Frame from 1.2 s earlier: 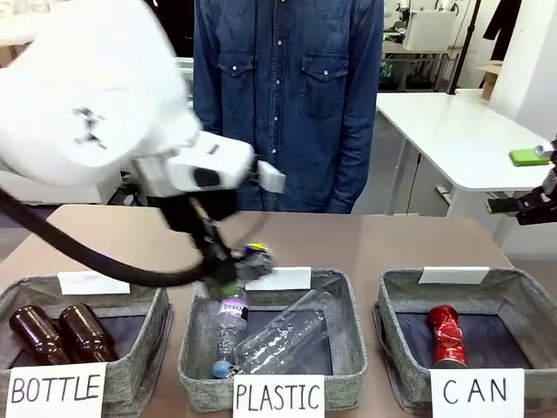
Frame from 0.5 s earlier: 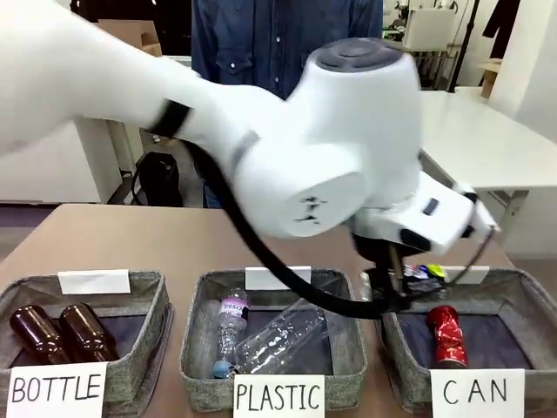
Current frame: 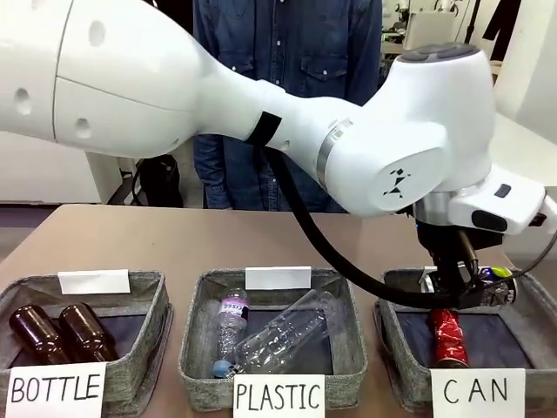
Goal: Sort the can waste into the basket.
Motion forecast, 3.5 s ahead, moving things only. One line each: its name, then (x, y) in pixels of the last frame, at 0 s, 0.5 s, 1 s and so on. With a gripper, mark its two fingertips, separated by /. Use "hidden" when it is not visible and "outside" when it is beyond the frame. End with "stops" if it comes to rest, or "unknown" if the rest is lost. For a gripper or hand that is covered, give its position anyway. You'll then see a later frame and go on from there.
black printed can: (468, 287) (440, 336) (448, 338) (452, 354) stops
crushed red can: (447, 338) (457, 341) (480, 338) (486, 336) stops
robot's left gripper: (462, 308)/(453, 288) (467, 304)/(452, 273) (462, 296)/(440, 254) (330, 240)/(305, 211) (164, 202)/(149, 209) (87, 172)/(101, 205) stops
robot's right gripper: outside outside outside outside (477, 192)/(488, 170) (418, 203)/(414, 165) (434, 211)/(417, 163) (430, 212)/(414, 167)

